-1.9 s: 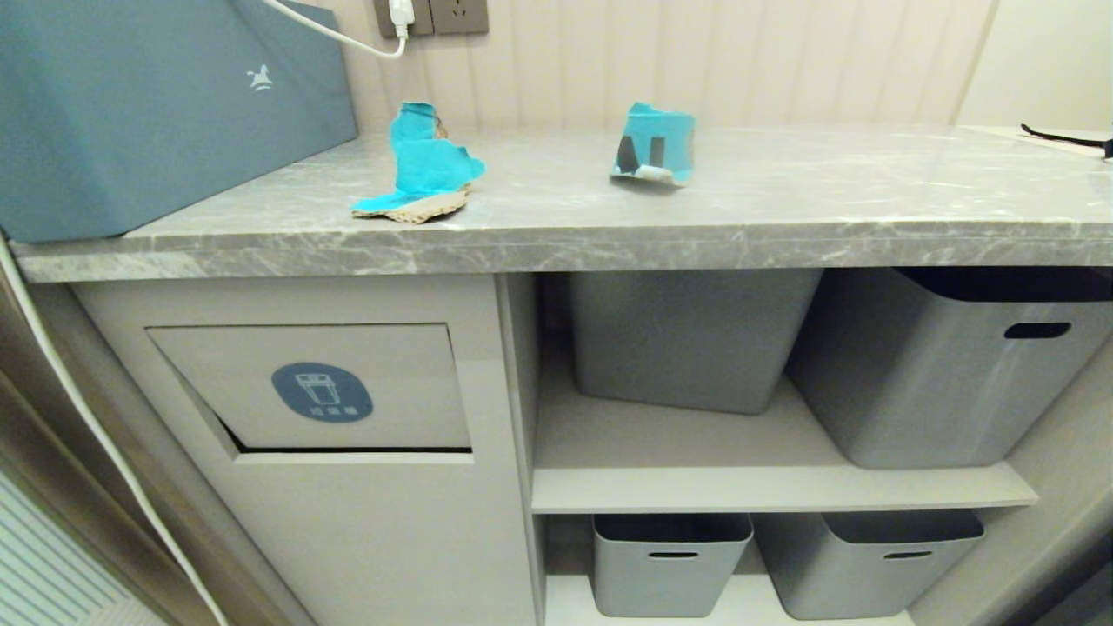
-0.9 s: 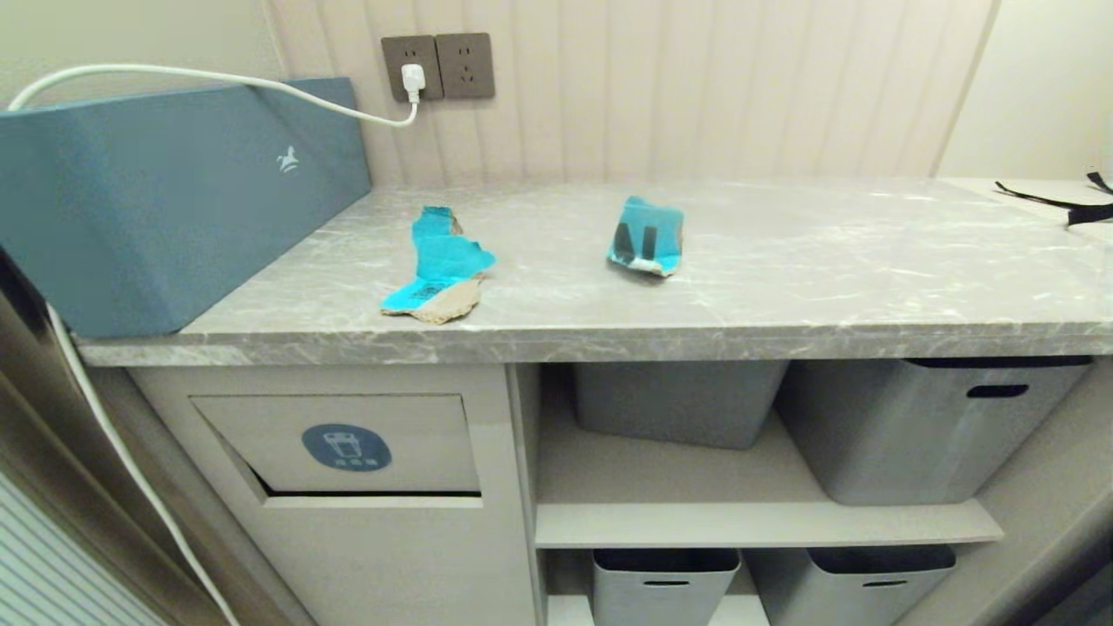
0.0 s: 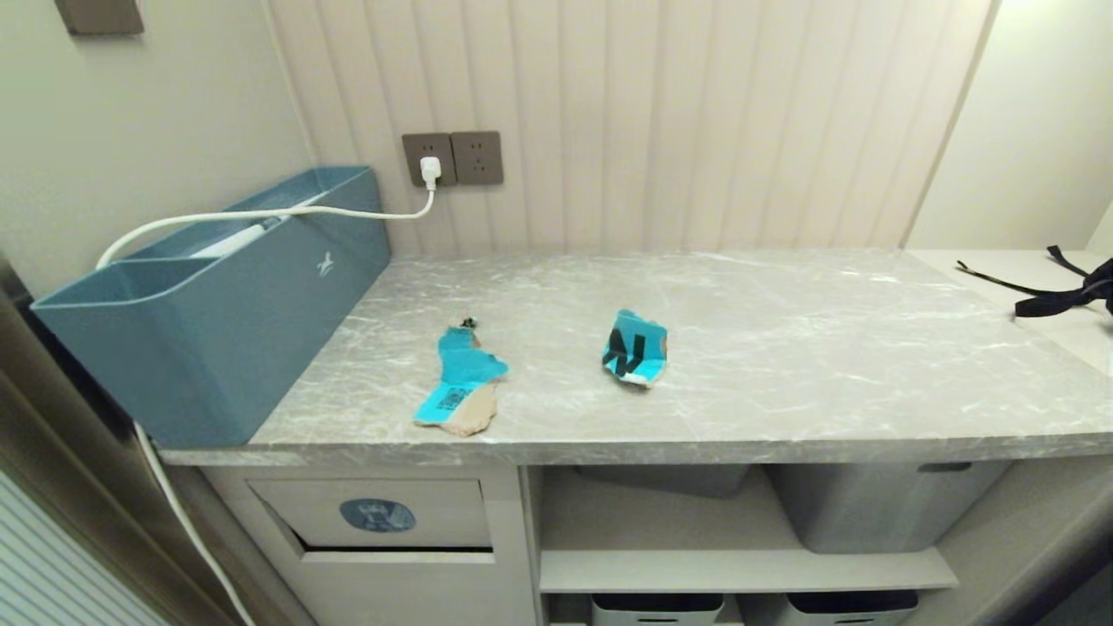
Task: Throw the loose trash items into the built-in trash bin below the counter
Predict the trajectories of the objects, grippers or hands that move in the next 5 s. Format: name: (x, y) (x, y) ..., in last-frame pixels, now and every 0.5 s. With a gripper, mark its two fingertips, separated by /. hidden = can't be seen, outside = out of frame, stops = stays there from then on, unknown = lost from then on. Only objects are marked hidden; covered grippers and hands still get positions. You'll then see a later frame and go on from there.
teal cardboard scrap with QR code: (463, 383) (471, 427) (471, 435) (471, 435) (471, 435) (471, 435) (471, 435) (472, 434) (473, 433) (478, 431) (475, 423)
teal cardboard scrap with black lettering: (635, 349) (632, 393) stops
trash bin flap with blue label: (377, 513) (390, 541) stops
robot's left gripper: outside outside outside (221, 425)/(222, 426) (363, 358)/(396, 379) (408, 350)/(452, 380) (448, 370)/(494, 404) (462, 379)/(507, 411) (469, 380)/(514, 411) (486, 394)/(501, 404) (490, 387)/(491, 388)
robot's right gripper: outside outside outside outside outside outside outside (893, 529)/outside outside outside outside

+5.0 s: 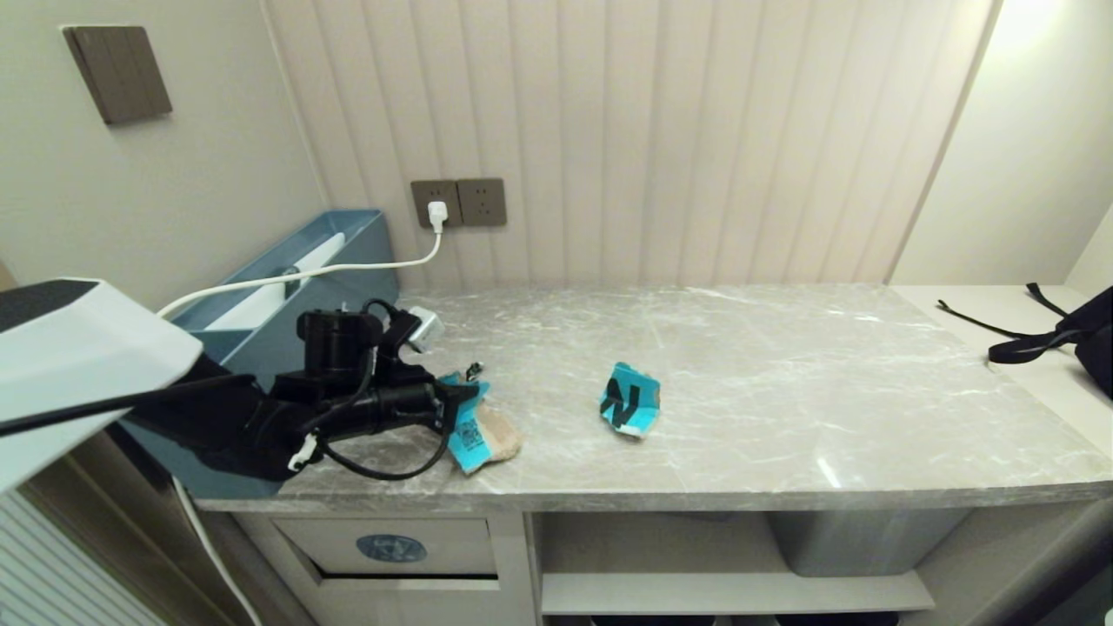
teal cardboard scrap with QR code: (475, 423) (437, 375) (328, 472) (238, 575) (214, 619) (265, 595) (319, 556) (346, 511) (366, 464) (378, 433) (384, 412)
teal cardboard scrap with black lettering: (631, 400) (631, 400) (633, 378) (637, 339) (643, 285) (649, 218) (654, 159) (656, 144) stops
trash bin flap with blue label: (391, 546) (391, 546) (385, 532) (374, 507) (358, 471) (339, 431) (324, 396) (319, 387) (319, 385) (318, 376) (318, 362)
robot's left gripper: (490, 387)/(491, 388) (462, 327)/(464, 328) (345, 388)/(347, 389) (249, 517)/(252, 518) (244, 596)/(247, 596) (274, 547)/(277, 547) (319, 500)/(321, 500) (353, 460)/(355, 459) (365, 431)/(367, 431) (367, 412)/(370, 412) (368, 375)/(370, 373)

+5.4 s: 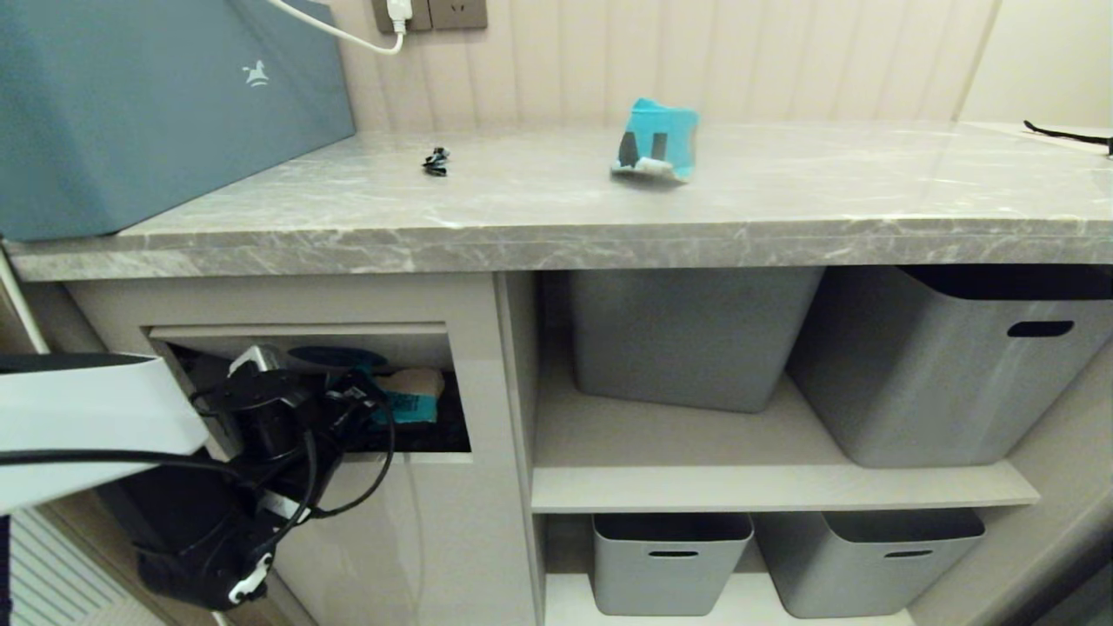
teal cardboard scrap with black lettering: (656, 144) (656, 144) (656, 144) (656, 144) (656, 144) (656, 144) (656, 144) (656, 144) (654, 161) (650, 202) (645, 255)
trash bin flap with blue label: (318, 351) (317, 345) (315, 369) (313, 393) (313, 393) (319, 389) (322, 386) (322, 386) (326, 396) (336, 421) (350, 454)
robot's left gripper: (373, 372)/(375, 370) (362, 383)/(392, 358) (352, 399)/(397, 363) (290, 447)/(349, 401) (190, 453)/(228, 432) (167, 499)/(169, 500) outside outside outside stops

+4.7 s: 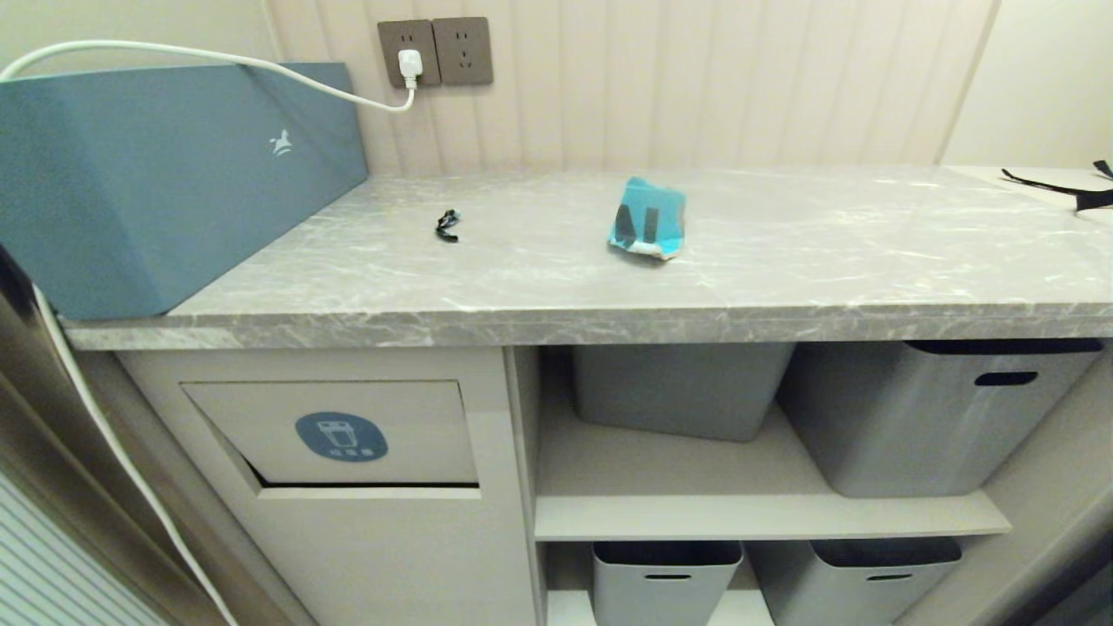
teal cardboard scrap with black lettering: (649, 221) (642, 285) (636, 344) (633, 376) stops
trash bin flap with blue label: (341, 433) (358, 472) (375, 508) (384, 530) stops
robot's right gripper: outside outside outside outside outside outside (1034, 399)/(1037, 397) (730, 335)/(755, 320) (652, 365)/(689, 342) (639, 372)/(680, 348) (640, 367)/(673, 348)

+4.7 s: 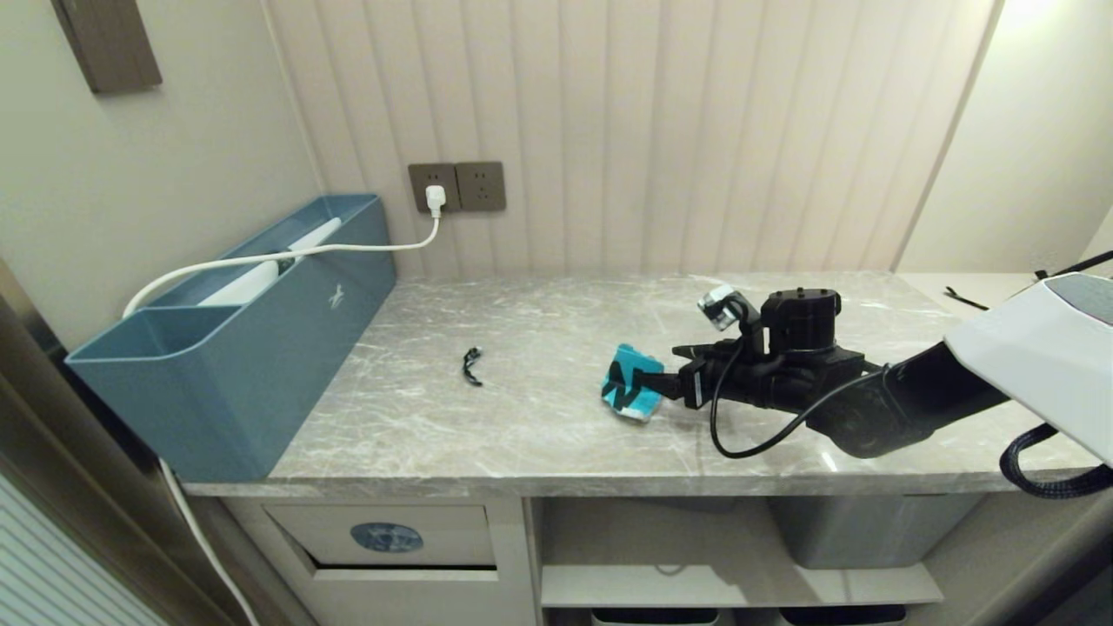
teal cardboard scrap with black lettering: (633, 383) (633, 383) (603, 374) (570, 364) (533, 358) (510, 356) (488, 373) (476, 380) (476, 387) (475, 392) (466, 373)
robot's left gripper: outside outside outside outside (37, 623)/outside (286, 432)/(287, 439) (418, 378)/(441, 355) (464, 394)/(495, 376) (475, 406)/(492, 401) (483, 395)/(484, 395) (479, 383)/(480, 383)
robot's right gripper: (637, 372)/(679, 348) (646, 365)/(667, 352) (647, 370)/(648, 370) (599, 352)/(601, 351) (568, 327)/(570, 326) (549, 327)/(551, 326) (515, 347)/(517, 345) (509, 349)/(511, 347) (509, 349)/(511, 347) (504, 358)/(506, 355) (497, 387)/(529, 348)

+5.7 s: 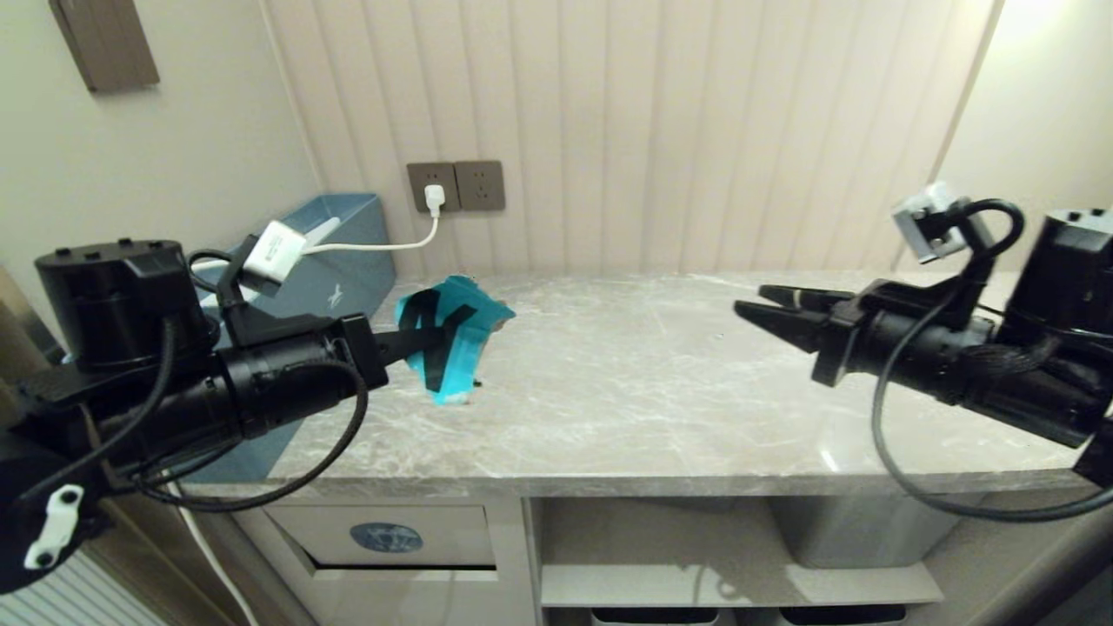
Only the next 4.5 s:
teal cardboard scrap with black lettering: (449, 336) (431, 310) (329, 294) (219, 392) (142, 489) (107, 533) (103, 558) (150, 604) hidden hidden
trash bin flap with blue label: (386, 536) (386, 536) (386, 536) (386, 536) (386, 536) (386, 536) (386, 536) (379, 518) (365, 486) (347, 447)
robot's left gripper: (453, 334)/(455, 333) (441, 306)/(443, 305) (336, 290)/(338, 290) (222, 370)/(224, 371) (144, 476)/(147, 476) (114, 491)/(116, 492) (117, 521)/(120, 522) (124, 591)/(128, 592) outside outside
robot's right gripper: (749, 300)/(773, 288) (994, 474)/(997, 473) outside outside outside outside outside stops

